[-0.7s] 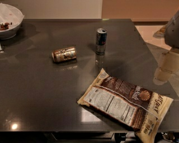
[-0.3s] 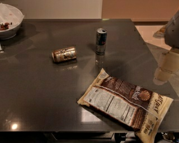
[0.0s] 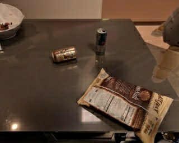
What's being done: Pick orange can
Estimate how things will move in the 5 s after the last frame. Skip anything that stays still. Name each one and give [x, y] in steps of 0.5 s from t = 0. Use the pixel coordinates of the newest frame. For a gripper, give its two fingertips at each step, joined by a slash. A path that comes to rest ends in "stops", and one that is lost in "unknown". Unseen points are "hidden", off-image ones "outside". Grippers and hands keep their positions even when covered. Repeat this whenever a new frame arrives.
robot gripper: [157, 81]/[153, 34] [145, 72]/[141, 28] [131, 63]/[127, 24] [116, 56]/[112, 20] [104, 54]/[99, 22] [93, 56]/[88, 25] [85, 60]/[78, 31] [79, 65]/[71, 38] [75, 66]/[69, 43] [73, 66]/[68, 47] [71, 61]/[69, 51]

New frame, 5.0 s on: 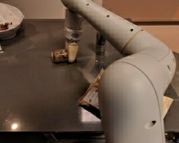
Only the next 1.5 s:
orange can: [64, 55] [64, 54] [65, 53] [66, 51]
robot gripper: [71, 61]/[69, 51] [73, 59]/[69, 49] [75, 57]/[70, 47] [78, 55]/[71, 44]

